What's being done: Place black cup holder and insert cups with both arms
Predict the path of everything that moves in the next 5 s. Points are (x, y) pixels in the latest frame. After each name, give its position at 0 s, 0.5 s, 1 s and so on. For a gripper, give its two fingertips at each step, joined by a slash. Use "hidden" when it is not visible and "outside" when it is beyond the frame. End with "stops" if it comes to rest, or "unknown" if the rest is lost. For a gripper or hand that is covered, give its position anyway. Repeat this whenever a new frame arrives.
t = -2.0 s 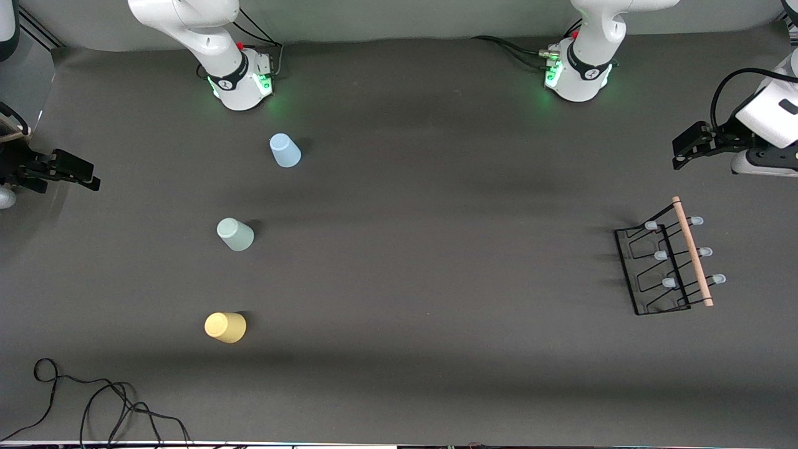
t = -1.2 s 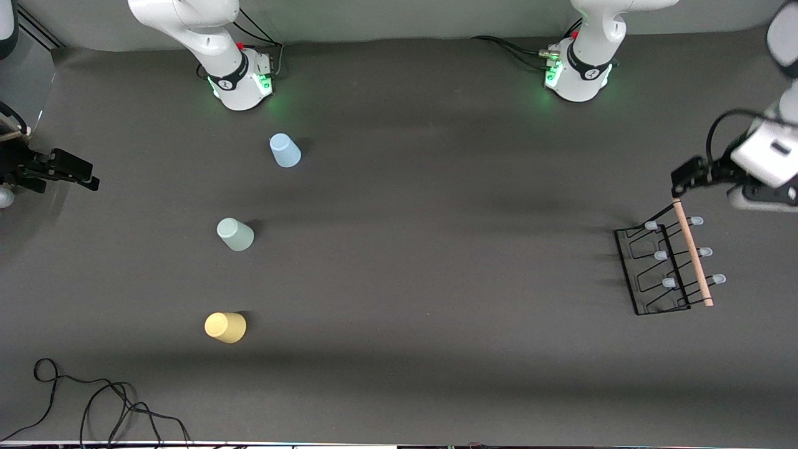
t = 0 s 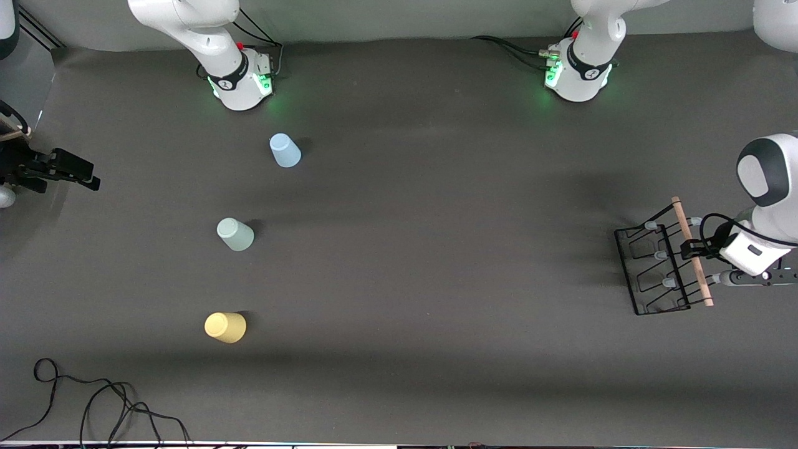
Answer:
black wire cup holder with wooden handle: (666, 259) (670, 261) (654, 267) (567, 264) (462, 237) (398, 220) (388, 223) stops
robot's left gripper: (684, 255)/(707, 254) (690, 256)/(697, 256) (671, 261)/(678, 261) (584, 257)/(591, 257) (460, 225)/(467, 226) (391, 207)/(398, 208) (377, 214)/(386, 214) (369, 221)/(406, 221) (447, 234)/(491, 230) (563, 242)/(608, 240) (640, 210)/(691, 216)
robot's right gripper: (48, 188)/(97, 186) (48, 188)/(97, 186) (48, 188)/(97, 186) (49, 188)/(98, 186) (56, 188)/(105, 185) (115, 181)/(161, 178) (126, 170)/(169, 168) (171, 204)/(208, 202) (206, 229)/(238, 227) (217, 234)/(247, 232) (209, 226)/(232, 225)

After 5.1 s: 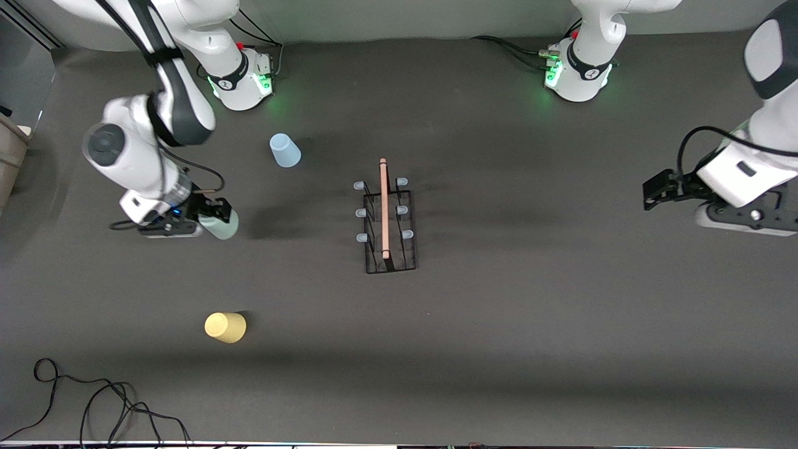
pale green cup: (219, 222) (212, 184) (289, 157) (352, 164) (359, 183) (364, 192) stops
robot's left gripper: (649, 205)/(700, 211) (676, 199)/(728, 205) stops
robot's right gripper: (202, 219)/(225, 219) (178, 179)/(204, 185) (287, 142)/(308, 157) (338, 155)/(355, 172) (345, 176)/(361, 192) (353, 180)/(371, 198) (327, 169)/(353, 197) (226, 217)/(260, 240) (125, 278)/(169, 279) (180, 321)/(218, 317) (197, 329)/(232, 326)

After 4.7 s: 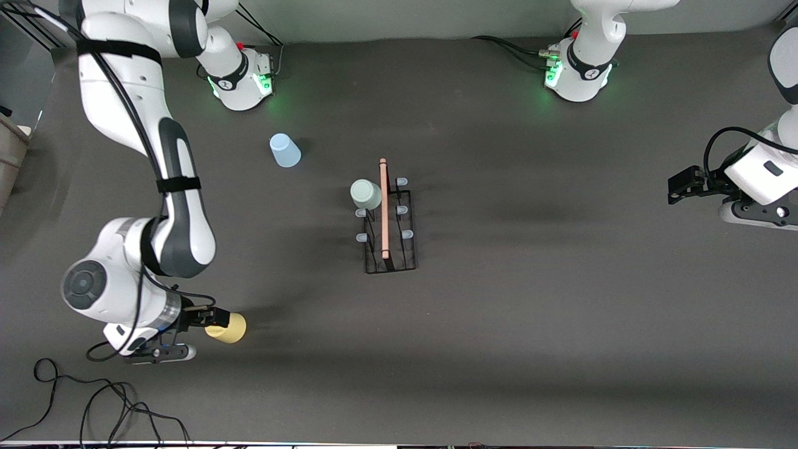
yellow cup: (226, 327) (226, 327) (212, 321) (181, 291) (226, 238) (328, 214) (354, 229) (360, 241) stops
robot's right gripper: (188, 327)/(225, 324) (202, 328)/(235, 326) (204, 326)/(227, 325) (142, 289)/(169, 291) (202, 230)/(225, 244) (315, 197)/(333, 218) (339, 217)/(355, 237) (347, 227)/(362, 246) (342, 227)/(364, 256) (326, 195)/(351, 226) (257, 162)/(291, 189)

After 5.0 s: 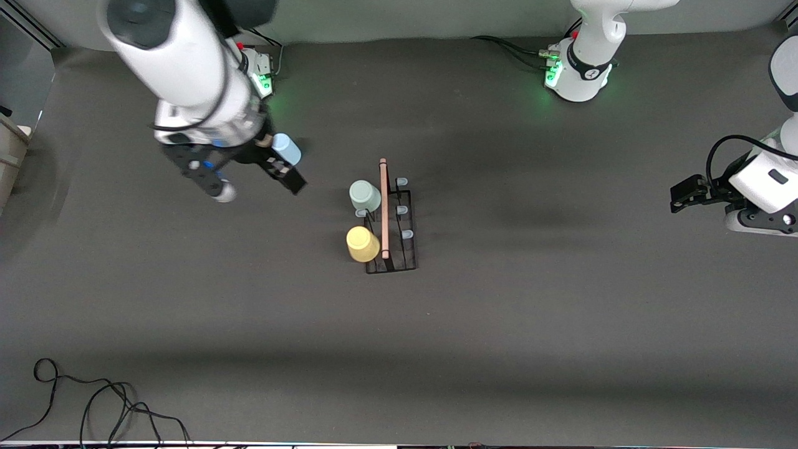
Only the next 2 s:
robot's right gripper: (263, 162)/(296, 190) (135, 175)/(172, 193) (53, 187)/(97, 190) (44, 190)/(93, 190) (43, 190)/(92, 190)

